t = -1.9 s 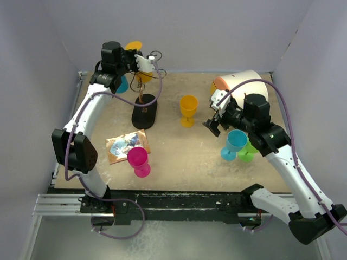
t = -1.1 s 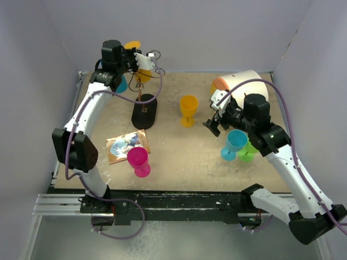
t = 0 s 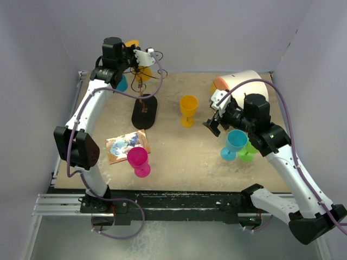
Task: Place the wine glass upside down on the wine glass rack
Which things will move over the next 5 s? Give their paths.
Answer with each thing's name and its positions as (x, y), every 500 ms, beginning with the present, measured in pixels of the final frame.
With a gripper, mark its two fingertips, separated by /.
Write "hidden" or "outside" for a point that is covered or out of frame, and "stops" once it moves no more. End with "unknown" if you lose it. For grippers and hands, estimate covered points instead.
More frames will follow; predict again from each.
robot's left gripper: (130, 50)/(130, 50) (129, 51)/(129, 51) (130, 52)/(130, 52) (130, 53)/(131, 54) (130, 52)/(132, 56) (128, 48)/(131, 55) (119, 39)/(128, 53) (104, 55)/(123, 76) (114, 101)/(127, 123) (128, 132)/(133, 152) (136, 140)/(137, 154)
robot's right gripper: (203, 122)/(214, 103) (203, 122)/(215, 103) (204, 122)/(215, 103) (204, 122)/(215, 103) (204, 122)/(215, 103) (204, 122)/(215, 103) (204, 122)/(215, 103) (206, 123)/(218, 106) (208, 125)/(220, 107) (207, 127)/(219, 110) (202, 131)/(212, 113)

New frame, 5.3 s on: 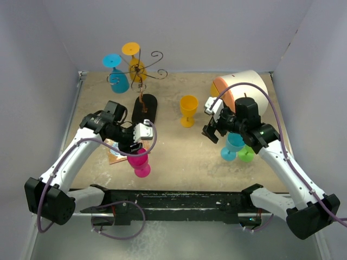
pink wine glass: (139, 161) (139, 162) (140, 161) (145, 146) (151, 108) (152, 72) (154, 68) (155, 69) (159, 66) (170, 50) (183, 30)
robot's left gripper: (138, 143)/(138, 154) (141, 148)/(140, 153) (141, 153)/(141, 153) (143, 140)/(143, 140) (139, 93)/(139, 93) (137, 59)/(137, 59) (138, 57)/(138, 57) (140, 59)/(140, 59) (140, 60)/(142, 62) (115, 58)/(133, 73) (93, 63)/(118, 79)
robot's right gripper: (202, 132)/(211, 115) (202, 131)/(212, 114) (202, 131)/(212, 113) (203, 127)/(214, 110) (198, 96)/(212, 78) (189, 72)/(201, 61) (179, 71)/(186, 65) (178, 67)/(181, 65) (179, 68)/(179, 68) (196, 54)/(196, 54) (214, 18)/(215, 18)

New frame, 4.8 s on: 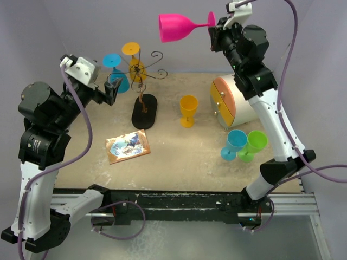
pink wine glass: (182, 27) (184, 33) (176, 45) (168, 54) (160, 63) (155, 66) (153, 68) (155, 71) (156, 71) (158, 74) (159, 74)
robot's left gripper: (98, 61)/(122, 77) (91, 64)/(117, 79) (91, 65)/(117, 80) (89, 65)/(115, 80) (87, 65)/(113, 80) stops
robot's right gripper: (210, 27)/(211, 27) (209, 23)/(209, 23) (189, 33)/(189, 33) (174, 37)/(174, 37) (162, 46)/(162, 46) (155, 49)/(155, 48) (154, 52)/(154, 52) (154, 55)/(154, 55) (155, 55)/(155, 55) (156, 59)/(156, 58) (158, 58)/(158, 58)

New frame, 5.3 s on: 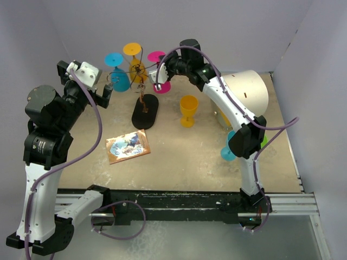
pink wine glass: (160, 74) (162, 70) (164, 66) (162, 66) (160, 67) (159, 69) stops
robot's left gripper: (85, 67)/(112, 82) (85, 67)/(112, 82) (85, 68)/(112, 82) (86, 68)/(112, 82) (86, 67)/(112, 82) (86, 67)/(112, 82) (86, 68)/(112, 83) (85, 68)/(112, 83) (84, 68)/(111, 83) (82, 67)/(110, 82) (75, 67)/(104, 80)
robot's right gripper: (159, 58)/(159, 58) (163, 55)/(163, 55) (164, 51)/(164, 50) (164, 50)/(164, 50) (160, 51)/(160, 51) (158, 52)/(158, 52) (158, 54)/(158, 54) (158, 57)/(157, 55) (157, 59)/(156, 56) (154, 62)/(152, 57) (150, 68)/(148, 61)

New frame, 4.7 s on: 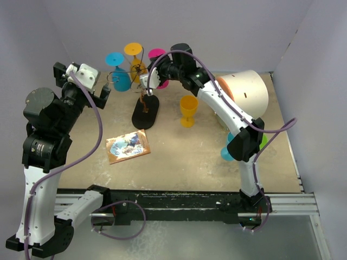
blue wine glass: (234, 145) (234, 145) (234, 145) (234, 145) (234, 145) (234, 145) (234, 145) (234, 145) (234, 145) (228, 141) (220, 118)
robot's left gripper: (79, 68)/(107, 82) (72, 67)/(102, 79) (86, 78)/(112, 91) (97, 90)/(119, 103) (100, 93)/(121, 107) (100, 94)/(121, 107) (100, 94)/(121, 107) (101, 94)/(121, 108) (100, 94)/(121, 108) (100, 94)/(121, 107) (99, 88)/(121, 101)
robot's right gripper: (151, 66)/(149, 60) (154, 63)/(154, 53) (192, 97)/(197, 82) (231, 121)/(243, 107) (237, 134)/(246, 125) (234, 139)/(241, 131) (235, 137)/(241, 130) (238, 134)/(244, 127) (237, 134)/(240, 131) (232, 137)/(232, 136) (226, 107)/(227, 107)

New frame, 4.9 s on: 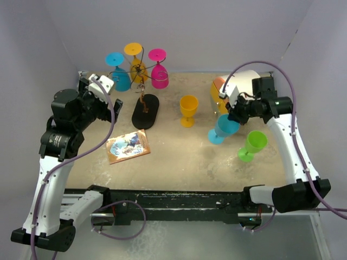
blue wine glass: (224, 128) (211, 91) (198, 72) (184, 74) (182, 73) (182, 74) (180, 76) (160, 88) (131, 114) (120, 114) (123, 102)
robot's left gripper: (100, 91)/(122, 104) (103, 73)/(125, 88) (135, 69)/(150, 79) (147, 72)/(159, 76) (155, 75)/(160, 76) (157, 76)/(159, 76) (155, 74)/(155, 74) (133, 76)/(133, 76) (107, 99)/(107, 99) (105, 95)/(105, 95) (114, 81)/(114, 81)
robot's right gripper: (228, 118)/(228, 117) (221, 79)/(221, 79) (208, 63)/(208, 63) (196, 64)/(196, 64) (195, 64)/(195, 64) (195, 64)/(195, 64) (196, 70)/(200, 65) (209, 86)/(223, 67) (212, 92)/(226, 75) (215, 102)/(229, 87) (216, 103)/(229, 89)

